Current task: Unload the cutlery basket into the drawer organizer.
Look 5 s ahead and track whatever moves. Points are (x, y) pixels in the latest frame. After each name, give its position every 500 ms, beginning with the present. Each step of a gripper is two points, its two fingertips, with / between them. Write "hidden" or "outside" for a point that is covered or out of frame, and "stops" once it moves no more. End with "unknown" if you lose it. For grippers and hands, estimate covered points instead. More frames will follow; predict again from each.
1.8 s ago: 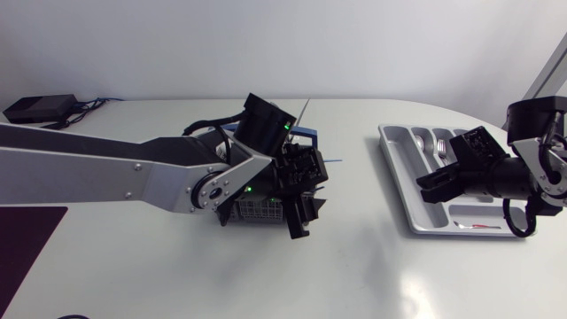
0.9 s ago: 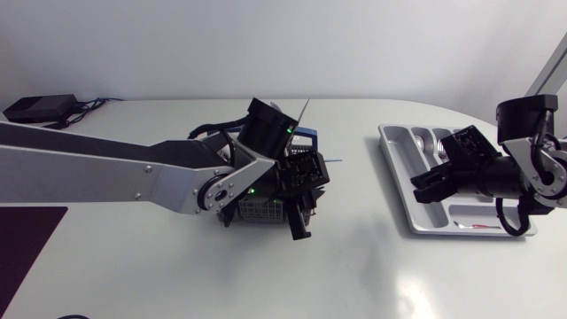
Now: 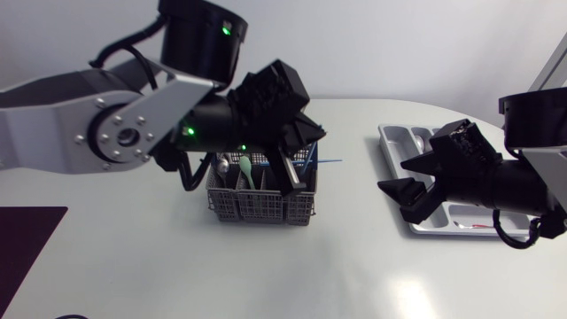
blue chopstick: (307, 161) (314, 152) (317, 145) (316, 146) (319, 150) (330, 157) (383, 158) (423, 166) (425, 180) (416, 184) (406, 185)
robot's left gripper: (317, 136)/(317, 137) (322, 112)/(323, 112) (313, 115)/(313, 115) (311, 113)/(311, 113) (309, 113)/(312, 113) (296, 85)/(316, 82) (256, 54)/(284, 52) (296, 80)/(324, 112) (321, 105)/(335, 145) (333, 121)/(339, 160) (338, 138)/(339, 176)
robot's right gripper: (371, 184)/(396, 164) (348, 175)/(364, 152) (313, 168)/(323, 153) (308, 167)/(313, 161) (309, 164)/(309, 164) (311, 174)/(311, 174) (379, 169)/(380, 169) (421, 170)/(421, 170) (420, 189)/(420, 189) (409, 189)/(430, 189) (403, 187)/(428, 185)

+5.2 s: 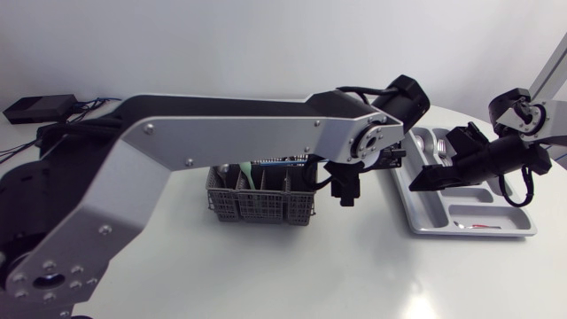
blue chopstick: (299, 162) hidden hidden hidden hidden hidden hidden hidden (326, 66) (317, 85) (318, 95)
robot's left gripper: (335, 141)/(336, 177) (330, 152)/(330, 183) (331, 152)/(331, 174) (327, 154)/(327, 168) (325, 156)/(325, 157) (326, 155)/(326, 156) (330, 143)/(330, 144) (341, 112)/(341, 113) (370, 35)/(370, 36) (362, 47)/(363, 47) (353, 48)/(354, 48)
robot's right gripper: (403, 187)/(428, 184) (406, 189)/(430, 185) (407, 189)/(431, 186) (407, 190)/(431, 186) (407, 193)/(430, 189) (406, 195)/(430, 190) (406, 195)/(429, 190) (407, 193)/(430, 188) (407, 179)/(429, 172) (406, 160)/(425, 146) (352, 141)/(366, 126)

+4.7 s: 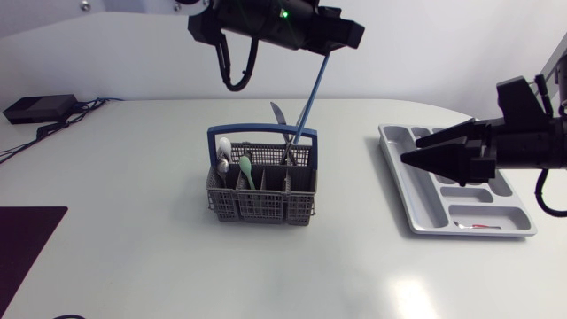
blue chopstick: (313, 94) (322, 96) (331, 98) (346, 108) (361, 117) (382, 132) (427, 167) (423, 180) (414, 186) stops
robot's left gripper: (344, 44)/(344, 44) (357, 45)/(358, 45) (356, 39)/(357, 39) (353, 42)/(353, 42) (331, 26)/(358, 20) outside (203, 52)/(231, 70) (199, 117)/(217, 145) (191, 135)/(208, 166) (185, 153)/(201, 183) (185, 160)/(201, 190)
robot's right gripper: (392, 157)/(407, 141) (334, 120)/(349, 111) (317, 101)/(328, 99) (313, 102)/(315, 101) (312, 116)/(312, 116) (375, 135)/(376, 135) (416, 170)/(417, 170) (414, 182)/(415, 182) (402, 171)/(421, 169) (312, 151)/(335, 135) (250, 168)/(274, 150)

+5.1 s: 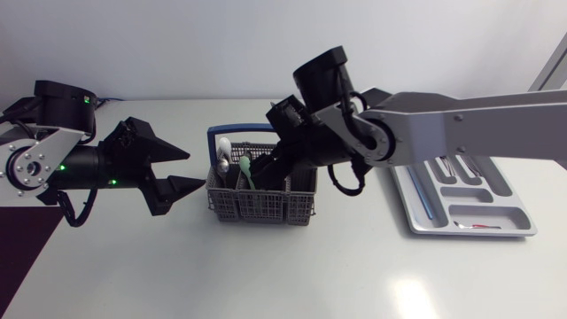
mint green spoon: (250, 179) (251, 178) hidden (247, 180) hidden hidden hidden (250, 157) (313, 150) (408, 157) (467, 180)
robot's left gripper: (185, 159)/(201, 189) (191, 171)/(206, 199) (193, 171)/(208, 198) (196, 174)/(210, 200) (199, 176)/(214, 202) (199, 177)/(214, 202) (200, 177)/(214, 202) (205, 160)/(222, 189) (205, 155)/(222, 186) (207, 158)/(224, 190) (211, 159)/(229, 192)
robot's right gripper: (243, 171)/(268, 153) (228, 173)/(253, 158) (224, 168)/(250, 154) (224, 175)/(246, 162) (229, 181)/(237, 175) (230, 177)/(232, 176) (231, 172)/(232, 171) (235, 139)/(236, 138) (289, 130)/(290, 129) (390, 137)/(391, 136) (451, 164)/(451, 163)

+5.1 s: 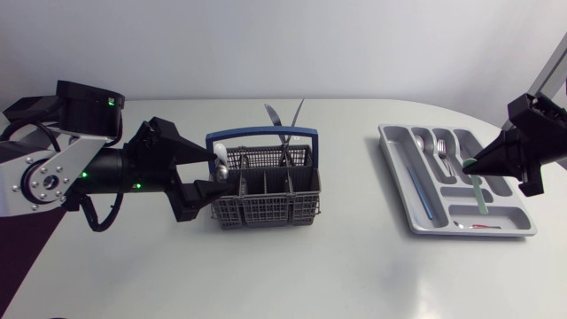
mint green spoon: (477, 185) (483, 197) (489, 208) (489, 215) (479, 215) stops
robot's left gripper: (212, 160)/(230, 193) (212, 162)/(230, 196) (210, 163)/(229, 197) (211, 163)/(229, 197) (212, 162)/(230, 197) (205, 158)/(225, 193) (181, 155)/(201, 187) (182, 161)/(200, 192) (187, 168)/(205, 197) (191, 175)/(208, 204) (197, 179)/(212, 209)
robot's right gripper: (457, 169)/(457, 168) (473, 189)/(473, 188) (475, 202)/(475, 201) (470, 211)/(469, 210) (473, 199)/(468, 174) (438, 192)/(437, 160) (319, 177)/(331, 144) (240, 188)/(261, 162) (206, 183)/(233, 162) (205, 178)/(232, 160) (208, 182)/(236, 164)

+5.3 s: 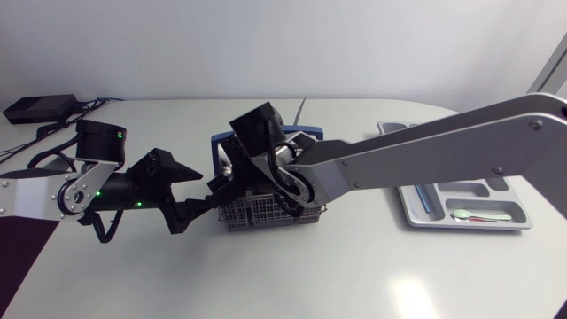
metal spoon: (227, 173) (229, 175) (230, 182) (230, 182) hidden hidden (315, 123) (442, 135) (482, 172) (478, 199) (471, 210)
robot's left gripper: (199, 179)/(214, 209) (203, 181)/(218, 211) (209, 182)/(224, 213) (209, 182)/(224, 213) (211, 182)/(226, 213) (211, 182)/(226, 213) (205, 179)/(221, 211) (203, 175)/(220, 206) (203, 172)/(221, 203) (205, 172)/(222, 204) (196, 163)/(215, 193)
robot's right gripper: (209, 185)/(235, 168) (210, 183)/(224, 174) (214, 197)/(220, 191) (217, 193)/(220, 191) (218, 188)/(218, 188) (222, 162)/(222, 162) (309, 100)/(309, 100) (446, 120)/(446, 120) (480, 163)/(480, 163) (486, 190)/(486, 190) (472, 206)/(485, 194)

